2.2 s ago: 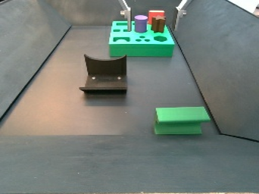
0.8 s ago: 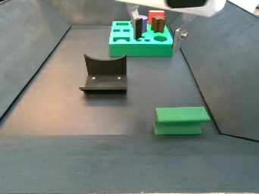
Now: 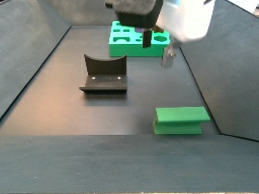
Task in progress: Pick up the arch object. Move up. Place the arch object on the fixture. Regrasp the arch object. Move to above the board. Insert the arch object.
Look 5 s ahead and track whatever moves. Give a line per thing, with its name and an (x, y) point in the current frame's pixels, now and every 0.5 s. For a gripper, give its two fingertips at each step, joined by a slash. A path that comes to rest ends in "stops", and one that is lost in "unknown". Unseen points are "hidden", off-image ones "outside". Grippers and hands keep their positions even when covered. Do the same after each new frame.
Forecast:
green arch block: (181, 120) (181, 120) (181, 120) (181, 120) (180, 119) (178, 116) (178, 116) (178, 116) (173, 113) (170, 108) (170, 103)
gripper: (147, 48)/(165, 66) (158, 66)/(170, 87) (166, 77)/(170, 101) (178, 101)/(187, 129) (182, 103)/(191, 129) (181, 104)/(190, 129) (178, 104)/(193, 127) (175, 102)/(193, 125) (178, 105)/(189, 119) (180, 106)/(189, 116) (179, 104)/(187, 114)

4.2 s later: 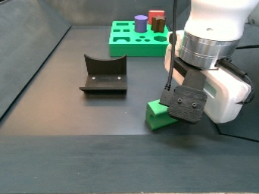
green arch block: (170, 111) (170, 106) (170, 101) (172, 92) (176, 77) (180, 59) (182, 37) (162, 38) (147, 40) (132, 35) (121, 29)
gripper: (180, 107)/(188, 117) (180, 105)/(188, 115) (179, 103)/(187, 113) (182, 90)/(191, 100) (186, 76)/(196, 86) (191, 60)/(203, 69) (194, 40)/(207, 49) (166, 39)/(180, 45) (144, 39)/(159, 43) (126, 36)/(141, 38) (110, 20)/(125, 23)

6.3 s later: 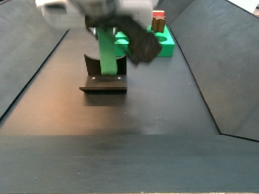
green arch block: (107, 51) (107, 64) (106, 67) stops
gripper: (97, 37)/(112, 37) (97, 54)/(110, 54) (97, 55)/(111, 54) (87, 49)/(117, 49) (82, 26)/(115, 26) (83, 6)/(116, 4) (84, 6)/(118, 4) (84, 8)/(118, 5) (84, 8)/(119, 6) (85, 7)/(121, 5) (85, 5)/(121, 3)

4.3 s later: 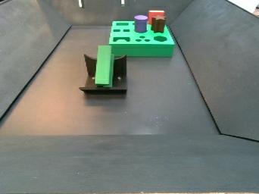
green arch block: (104, 66) (104, 66) (104, 66) (104, 66) (104, 66) (104, 66) (104, 66) (107, 62) (102, 38) (100, 19) (100, 4)
gripper: (85, 7)/(120, 6) (85, 6)/(121, 4) (84, 5)/(121, 2) (88, 21)/(123, 18) (91, 46)/(123, 43) (93, 63)/(122, 61) (92, 66)/(121, 64) (97, 58)/(110, 58) (92, 37)/(107, 36) (89, 11)/(106, 9) outside

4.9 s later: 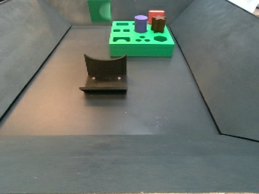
green arch block: (100, 4) hidden hidden hidden hidden hidden (126, 0) (125, 8) (124, 16) (123, 21) (122, 23)
gripper: outside outside outside outside outside outside outside outside (124, 8)/(125, 11) (124, 14)/(123, 17) (123, 17)/(122, 20)

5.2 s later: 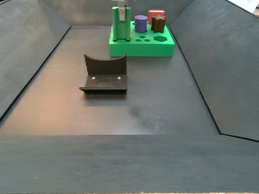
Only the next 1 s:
green arch block: (121, 23) (121, 28) (121, 37)
gripper: (123, 17)/(121, 20) (122, 19)/(121, 23) (122, 30)/(121, 34)

